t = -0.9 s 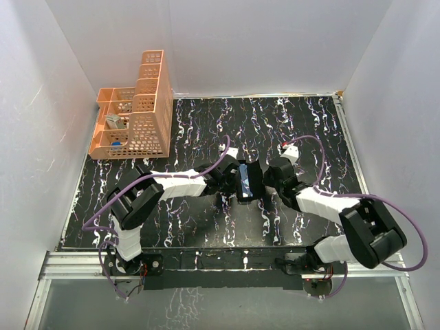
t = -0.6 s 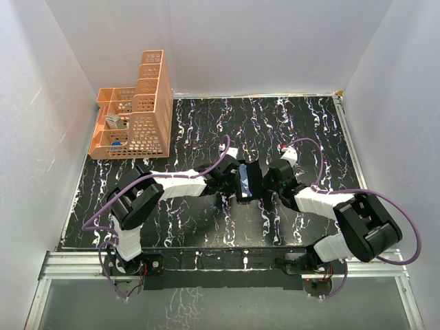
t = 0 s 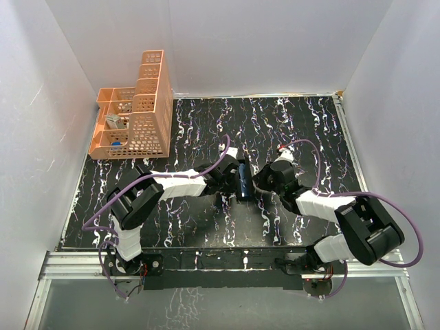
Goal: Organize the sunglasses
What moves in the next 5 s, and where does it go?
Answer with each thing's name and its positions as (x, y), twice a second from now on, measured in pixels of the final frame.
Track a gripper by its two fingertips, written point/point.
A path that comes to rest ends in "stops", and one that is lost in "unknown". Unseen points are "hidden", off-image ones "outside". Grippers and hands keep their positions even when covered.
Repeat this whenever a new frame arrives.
robot's left gripper: (231, 186)/(234, 187) (231, 186)/(234, 187) (231, 186)/(234, 187) (228, 186)/(232, 186) (216, 166)/(220, 166) (201, 175)/(207, 176) (196, 174)/(202, 175) (185, 176)/(199, 177) (180, 176)/(205, 177) stops
robot's right gripper: (254, 176)/(255, 177) (247, 178)/(248, 179) (243, 177)/(244, 178) (238, 177)/(239, 177) (237, 177)/(238, 177) (237, 175)/(241, 175) (236, 166)/(253, 167) (244, 165)/(268, 166) (247, 162)/(271, 164) (253, 161)/(277, 163) (255, 161)/(280, 164)

